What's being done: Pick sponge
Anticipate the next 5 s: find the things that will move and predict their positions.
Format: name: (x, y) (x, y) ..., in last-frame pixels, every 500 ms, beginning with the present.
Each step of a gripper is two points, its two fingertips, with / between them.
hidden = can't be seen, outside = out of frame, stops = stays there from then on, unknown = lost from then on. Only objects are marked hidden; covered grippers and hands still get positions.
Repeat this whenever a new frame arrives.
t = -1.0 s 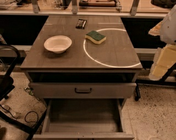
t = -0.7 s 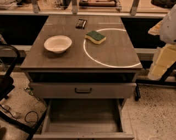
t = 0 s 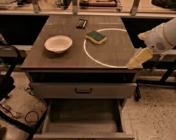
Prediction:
robot gripper with yellow fingers: (128, 67)/(138, 36) (116, 52)/(134, 27) (113, 46)/(133, 23) (109, 45)/(128, 23) (99, 40)/(114, 22) (95, 39)/(109, 22) (92, 42)/(106, 26) (90, 44)/(102, 31) (90, 43)/(98, 33) (91, 41)/(97, 33) (91, 41)/(97, 33)

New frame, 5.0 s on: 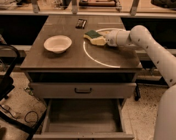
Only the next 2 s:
green and yellow sponge: (94, 37) (94, 37) (96, 31) (100, 22) (104, 14)
robot gripper with yellow fingers: (91, 41)/(97, 33) (91, 41)/(97, 33) (93, 36)/(100, 27) (97, 29)/(104, 17) (100, 22)/(109, 8)

